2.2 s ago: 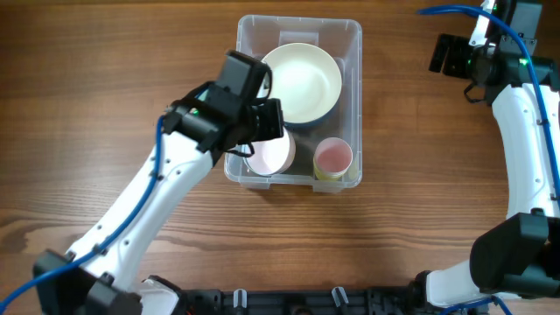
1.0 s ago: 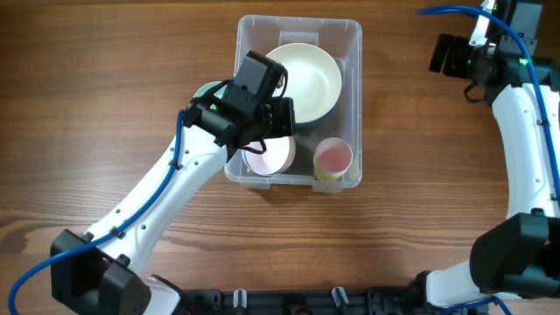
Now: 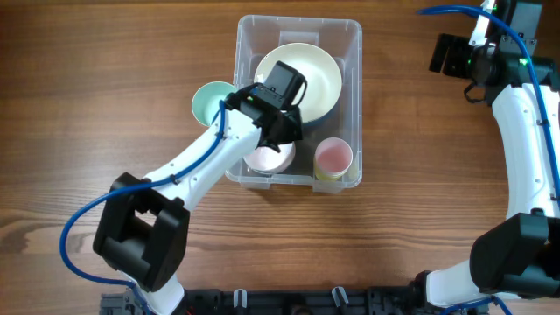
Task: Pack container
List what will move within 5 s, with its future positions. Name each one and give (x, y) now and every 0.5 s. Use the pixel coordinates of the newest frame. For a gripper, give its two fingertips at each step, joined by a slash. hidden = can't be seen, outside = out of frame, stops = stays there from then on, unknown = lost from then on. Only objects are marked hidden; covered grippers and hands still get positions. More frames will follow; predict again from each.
small mint green bowl: (215, 105) (215, 105) (215, 105) (215, 105) (215, 105) (218, 105) (215, 104) (218, 100) (226, 93) (266, 120) (272, 139)
robot's left gripper: (290, 132)/(290, 132) (296, 136)/(296, 136) (225, 90)/(226, 90) (133, 97)/(153, 82) (168, 108)/(185, 95) (197, 117)/(213, 107) (200, 116)/(200, 116) (161, 99)/(161, 99) (202, 109)/(202, 109) (247, 134)/(247, 134) (229, 135)/(260, 127)

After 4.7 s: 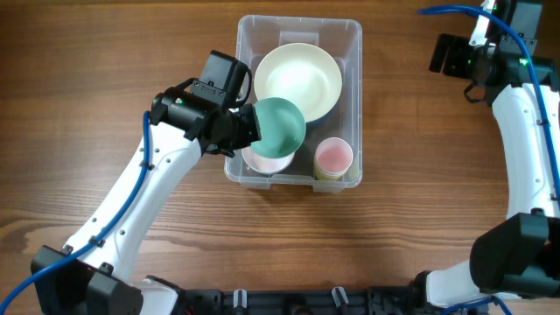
small mint green bowl: (277, 128) (269, 147) stops
robot's left gripper: (248, 135)/(248, 135) (210, 124)/(243, 111) (130, 120)/(164, 89) stops
robot's right gripper: (438, 51)/(485, 58) (437, 51)/(485, 58) (438, 51)/(485, 58) (438, 51)/(485, 58) (439, 50)/(487, 58) (525, 44)/outside (516, 185)/outside (442, 150)/(503, 150) (415, 153)/(465, 153) (405, 160)/(453, 160) (405, 160)/(453, 160)

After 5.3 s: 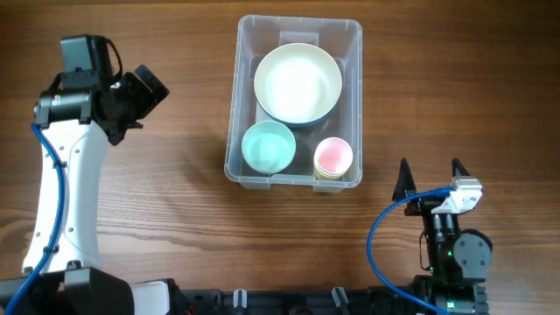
robot's left gripper: (128, 121)/(161, 89) (128, 121)/(161, 89) (127, 121)/(161, 88) (95, 230)/(139, 219) (119, 222)/(159, 211) (134, 165)/(168, 157) (131, 172)/(169, 160) (132, 171)/(176, 164) stops

